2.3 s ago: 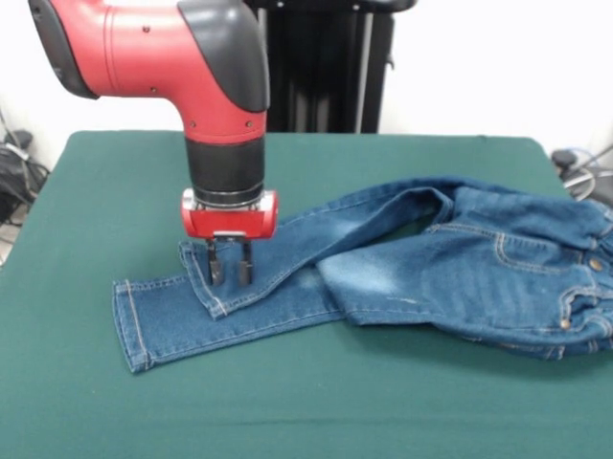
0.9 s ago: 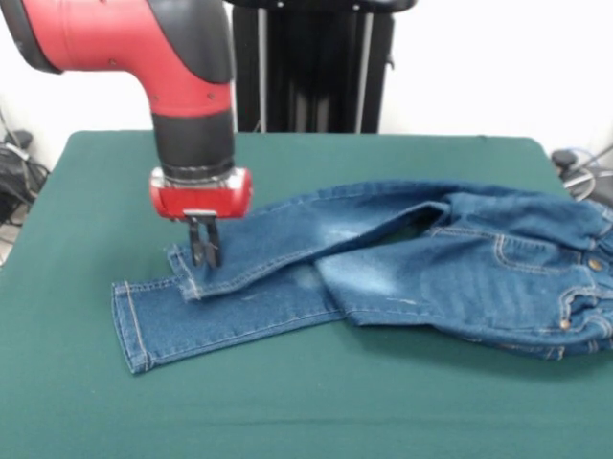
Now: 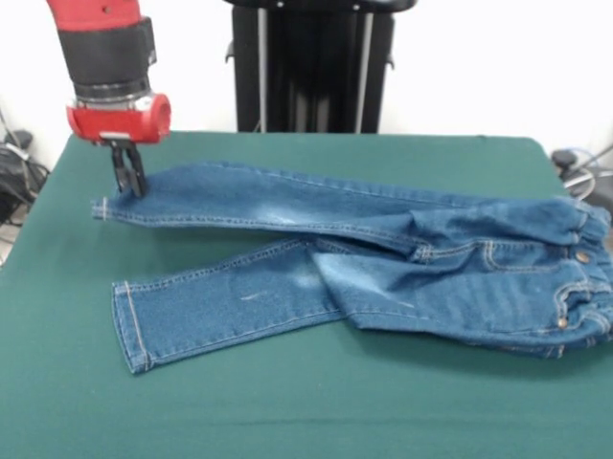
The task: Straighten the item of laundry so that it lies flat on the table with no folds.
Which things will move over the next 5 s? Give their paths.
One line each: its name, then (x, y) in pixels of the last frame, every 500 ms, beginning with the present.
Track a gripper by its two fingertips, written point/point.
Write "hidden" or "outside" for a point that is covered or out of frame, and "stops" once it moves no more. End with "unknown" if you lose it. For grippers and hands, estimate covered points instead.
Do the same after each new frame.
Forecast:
blue denim jeans: (363, 265) (355, 259) (352, 266) (351, 272) stops
gripper: (141, 209)/(141, 209) (126, 179)/(126, 179) (118, 154)/(118, 154) (126, 149)/(94, 150) (125, 149)/(93, 149) (164, 172)/(128, 174) (203, 209)/(165, 212) (205, 237)/(167, 240) (196, 250)/(157, 251) (169, 258)/(131, 258) (170, 295)/(131, 295)

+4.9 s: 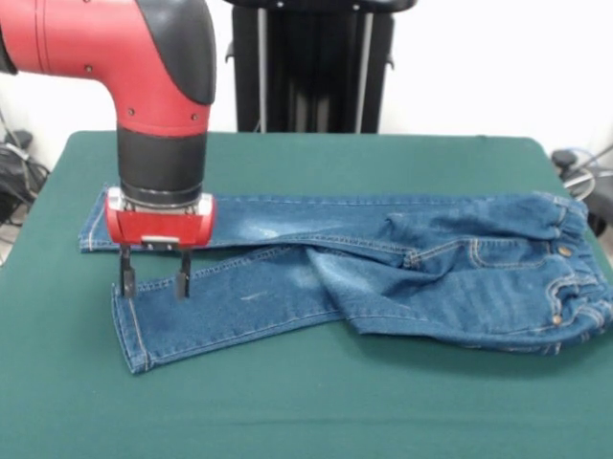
blue denim jeans: (351, 272) (351, 272) (350, 273) (350, 273) (350, 273) (349, 274) (347, 277) (341, 284) (334, 293) (328, 297) (321, 298)
gripper: (171, 296)/(131, 296) (191, 328)/(153, 329) (188, 339)/(150, 340) (170, 350)/(169, 350) (169, 351)/(169, 351) (168, 351)/(168, 351) (162, 352)/(162, 352) (129, 372)/(129, 372) (93, 378)/(93, 378) (66, 373)/(66, 373) (51, 371)/(51, 371)

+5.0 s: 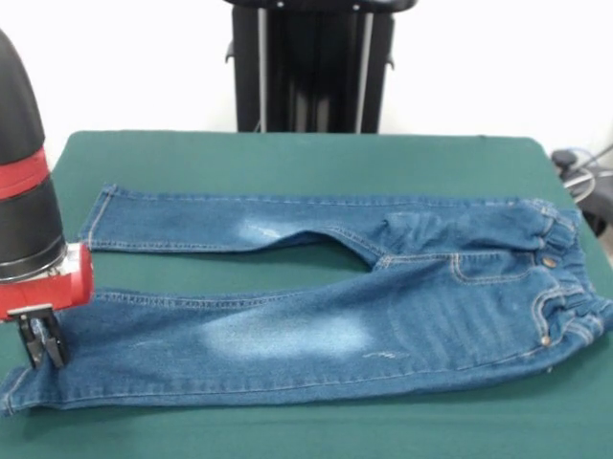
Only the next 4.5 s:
gripper: (50, 371)/(50, 371) (63, 368)/(15, 380) (51, 366)/outside outside outside (14, 317)/outside (24, 315)/outside (52, 312)/outside (69, 308)/(9, 319) (73, 273)/(11, 283)

